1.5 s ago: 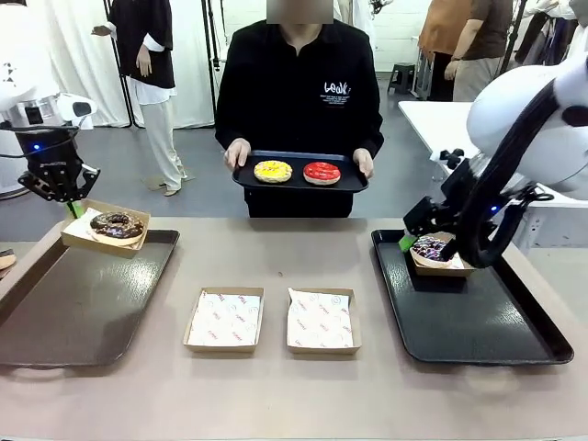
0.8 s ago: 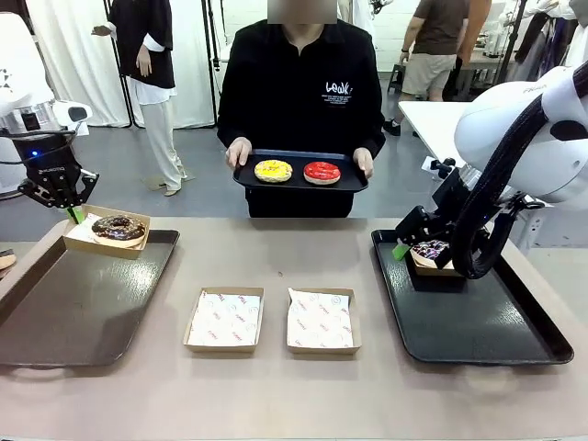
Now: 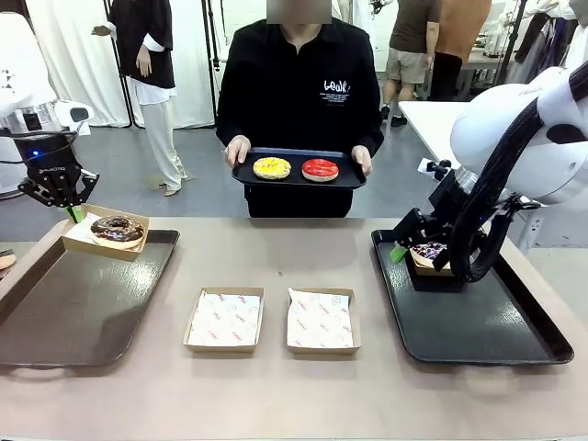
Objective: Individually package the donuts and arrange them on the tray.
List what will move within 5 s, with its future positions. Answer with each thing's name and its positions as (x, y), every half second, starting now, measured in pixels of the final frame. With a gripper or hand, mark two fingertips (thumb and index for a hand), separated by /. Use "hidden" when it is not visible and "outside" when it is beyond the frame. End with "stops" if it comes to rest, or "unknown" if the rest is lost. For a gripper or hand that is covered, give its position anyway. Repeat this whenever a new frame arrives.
chocolate donut: (117, 232) (117, 236) (117, 241) (118, 243) (121, 245) (126, 243) (132, 242) (137, 244) stops
paper-lined cardboard box: (106, 232) (106, 236) (107, 240) (109, 242) (112, 244) (117, 244) (123, 243) (128, 245) (132, 245) (133, 245) (130, 250)
robot's left gripper: (77, 220)/(76, 220) (75, 211)/(75, 211) (81, 224)/(80, 224) (86, 227)/(86, 227) (86, 228)/(86, 228) (93, 228)/(93, 228) (98, 230)/(98, 230) (105, 231)/(104, 231) (111, 234)/(110, 234) (115, 232)/(106, 232) (124, 231)/(94, 230)
robot's right gripper: (433, 269)/(394, 260) (406, 294)/(361, 292) (390, 310)/(344, 309) (387, 308)/(341, 307) (387, 308)/(341, 307) (385, 313)/(339, 312) (377, 320)/(331, 318) (377, 319)/(331, 317) (376, 319)/(331, 316) (358, 321)/(345, 320) (353, 323)/(349, 323)

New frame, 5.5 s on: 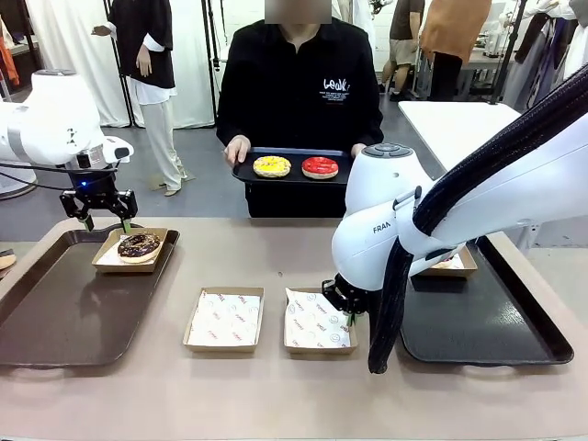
red glazed donut: (320, 167) (319, 166) (318, 167) (316, 168) (315, 168) (298, 166) (286, 169) (297, 192) (296, 192) (295, 193) (318, 197)
yellow glazed donut: (272, 166) (271, 165) (269, 167) (268, 168) (266, 169) (267, 170) (268, 171) (269, 174) (261, 174) (253, 175) (249, 176)
paper-lined cardboard box: (320, 321) (316, 312) (309, 273) (303, 234) (296, 195) (294, 195) (293, 196) (293, 198) (293, 198) (293, 198) (319, 201)
small black serving tray: (299, 167) (298, 167) (296, 168) (295, 168) (294, 169) (295, 170) (296, 171) (296, 173) (289, 174) (281, 175) (277, 176)
hand on the left: (241, 161)/(231, 166) (241, 161)/(231, 166) (264, 161)/(256, 168) (287, 162)/(281, 169) (310, 163)/(305, 170) (302, 154)/(295, 165) (300, 153)/(291, 168) (305, 174)/(297, 193) (271, 171)/(263, 185) (236, 168)/(228, 177) (216, 167)/(208, 172)
hand on the right: (358, 162)/(365, 171) (358, 162)/(365, 171) (357, 163)/(364, 172) (356, 164)/(362, 172) (356, 164)/(361, 173) (358, 166)/(363, 174) (360, 168)/(365, 176) (360, 169)/(365, 177) (352, 170)/(358, 178) (345, 171)/(351, 178) (340, 172)/(346, 178)
robot's left gripper: (124, 231)/(92, 230) (119, 226)/(80, 230) (72, 205)/(39, 228) (17, 207)/(0, 243) outside outside outside outside outside outside outside
robot's right gripper: (350, 323)/(350, 323) (350, 313)/(349, 313) (361, 242)/(361, 242) (344, 191)/(344, 191) (328, 191)/(328, 191) (325, 192)/(324, 192) (326, 192)/(325, 192) (326, 192)/(325, 192) (326, 192)/(325, 192) (326, 192)/(325, 192) (334, 188)/(333, 188)

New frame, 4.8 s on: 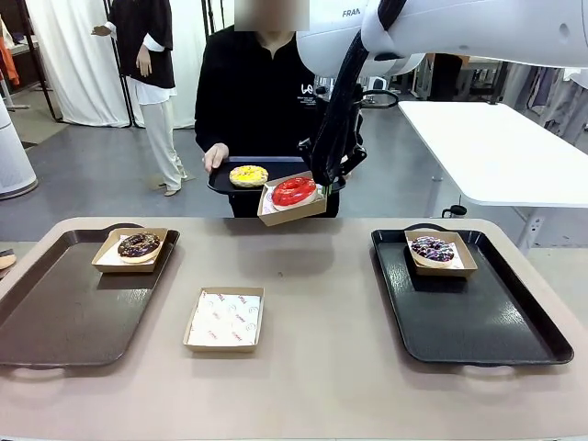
red glazed donut: (294, 193) (354, 202) (393, 217) (417, 235) (438, 249) (439, 248) (439, 248) (439, 250) (436, 261) (430, 275) (433, 290)
yellow glazed donut: (248, 175) (249, 177) (255, 176) (263, 174) (270, 173) stops
paper-lined cardboard box: (293, 198) (359, 206) (400, 219) (426, 236) (447, 250) (448, 249) (448, 249) (448, 251) (443, 261) (437, 274) (440, 291)
small black serving tray: (277, 175) (277, 176) (283, 175) (292, 174) (299, 173) stops
hand on the left: (216, 166)/(208, 172) (215, 167)/(208, 172) (220, 166)/(213, 172) (229, 164)/(222, 170) (236, 162)/(229, 168) (236, 161)/(229, 168) stops
hand on the right: (341, 172)/(346, 178) (339, 172)/(346, 178) (344, 171)/(351, 177) (353, 171)/(360, 177) (360, 170)/(366, 177) stops
robot's left gripper: outside (19, 189)/(12, 221) (80, 195)/(58, 217) (137, 232)/(105, 240) (164, 265)/(129, 264) (195, 289)/(157, 281) (198, 295)/(160, 286) (199, 295)/(160, 286) (204, 299)/(160, 295) (211, 294)/(164, 298) (210, 296)/(163, 301)
robot's right gripper: (326, 192)/(325, 192) (385, 188)/(384, 188) (459, 226)/(458, 226) (484, 241)/(483, 241) (478, 244)/(477, 244) (480, 243)/(479, 243) (480, 243)/(479, 243) (480, 243)/(479, 243) (475, 255)/(475, 255) (465, 268)/(464, 268) (470, 286)/(469, 285)

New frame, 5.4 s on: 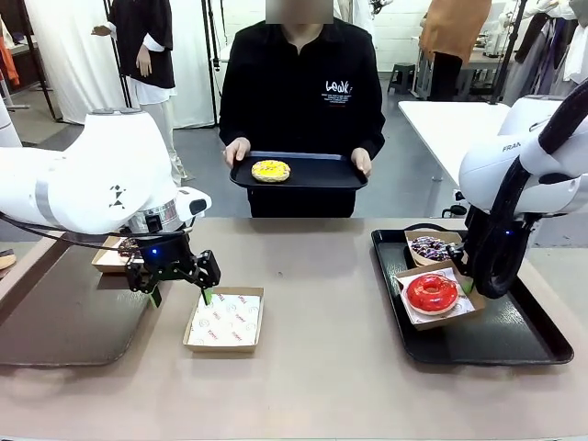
paper-lined cardboard box: (439, 294) (438, 300) (439, 300) (440, 301) (442, 305) stops
paper-lined cardboard box: (225, 320) (225, 320) (225, 320) (225, 320) (225, 320) (224, 319) (224, 318) (226, 292) (236, 248) (243, 226) (245, 222)
hand on the left: (239, 159)/(231, 166) (239, 159)/(230, 167) (239, 159)/(230, 167) (239, 159)/(230, 167) (240, 159)/(230, 167) (240, 158)/(231, 165) (241, 157)/(231, 164) (241, 156)/(231, 163) (253, 145)/(240, 153) (275, 153)/(267, 160) (284, 171)/(278, 179)
robot's left gripper: (207, 301)/(160, 304) (207, 302)/(161, 304) (206, 304)/(161, 305) (207, 308)/(162, 309) (198, 315)/(184, 315) (197, 315)/(191, 315) (196, 314)/(195, 314) (196, 297)/(196, 297) (205, 240)/(205, 240) (215, 214)/(214, 214) (218, 211)/(218, 211)
robot's right gripper: (469, 289)/(468, 289) (467, 296)/(467, 296) (468, 297)/(467, 297) (468, 297)/(468, 297) (489, 297)/(451, 292) (492, 297)/(450, 293) (494, 297)/(449, 292) (497, 278)/(459, 265) (565, 235)/(551, 196) (583, 249)/(583, 208) (577, 258)/(579, 221)

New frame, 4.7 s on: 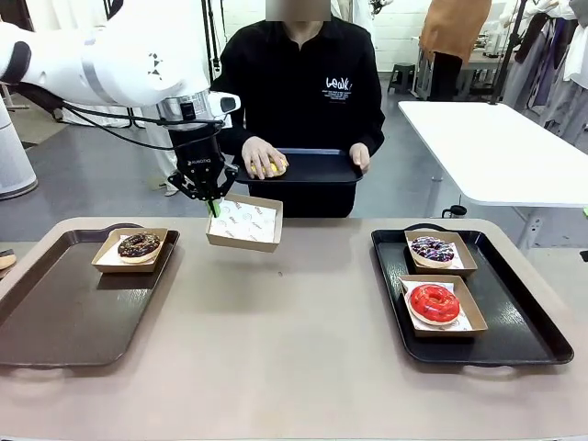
yellow glazed donut: (268, 166) (262, 186) (256, 205) (252, 220) (255, 219) (225, 220) (145, 224) (114, 241) (84, 259) (68, 272) (75, 280)
paper-lined cardboard box: (244, 222) (245, 222) (246, 222) (247, 222) (248, 219) (215, 219) (129, 226) (99, 243) (69, 259) (53, 273) (60, 281)
small black serving tray: (297, 166) (297, 167) (297, 168) (296, 169) (285, 174) (278, 177) (274, 177) (315, 167) (357, 157) (396, 149) (432, 143)
hand on the left: (286, 163)/(281, 170) (283, 177)/(275, 186) (280, 191)/(269, 201) (271, 199)/(259, 209) (238, 179)/(229, 186) (217, 167)/(209, 172) (212, 168)/(205, 173) (260, 163)/(256, 170) (308, 158)/(308, 166) (359, 146)/(360, 155) (414, 124)/(413, 131)
hand on the right: (356, 164)/(364, 171) (356, 164)/(364, 171) (356, 164)/(363, 170) (354, 165)/(361, 171) (346, 171)/(352, 177) (340, 175)/(346, 180) (337, 175)/(345, 180) (365, 158)/(367, 163) (393, 141)/(390, 147) (417, 137)/(411, 143) (434, 153)/(428, 158)
robot's left gripper: (216, 214)/(215, 214) (220, 208)/(220, 208) (220, 208)/(219, 208) (219, 208)/(219, 208) (219, 208)/(219, 208) (208, 197)/(208, 197) (104, 212)/(104, 212) (32, 246)/(32, 246) (17, 258)/(16, 258) (15, 256)/(14, 256) (23, 264)/(23, 264)

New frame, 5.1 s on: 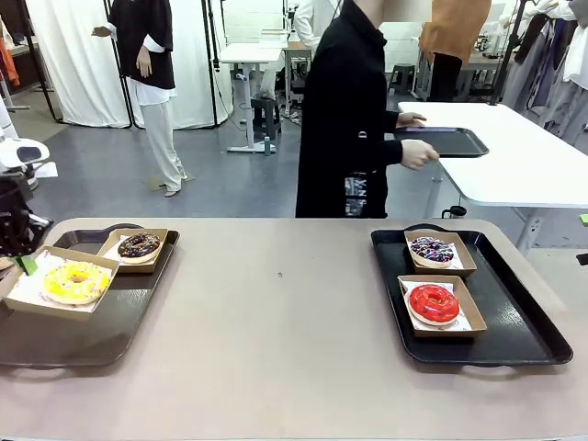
yellow glazed donut: (76, 282) (92, 302) (99, 303) (100, 305) stops
paper-lined cardboard box: (62, 283) (79, 302) (86, 304) (87, 307) (88, 310) stops
small black serving tray: (439, 142) (465, 147) (478, 158) (485, 161) (493, 163) (499, 165) stops
hand on the left: (425, 119)/(424, 126) (439, 128)/(433, 133) (449, 134)/(442, 138) (456, 135)/(453, 140) (464, 136)/(465, 142) (469, 137)/(474, 144) stops
hand on the right: (437, 156)/(432, 161) (479, 165)/(470, 171) (493, 175)/(487, 182) (500, 177)/(499, 185) (506, 179)/(511, 188) (511, 181)/(521, 190) stops
robot's left gripper: (27, 270)/(27, 270) (47, 290)/(47, 290) (56, 293)/(55, 293) (61, 298)/(60, 298) (79, 292)/(42, 294) (78, 292)/(43, 294) (80, 277)/(37, 282) (15, 199)/outside outside outside outside

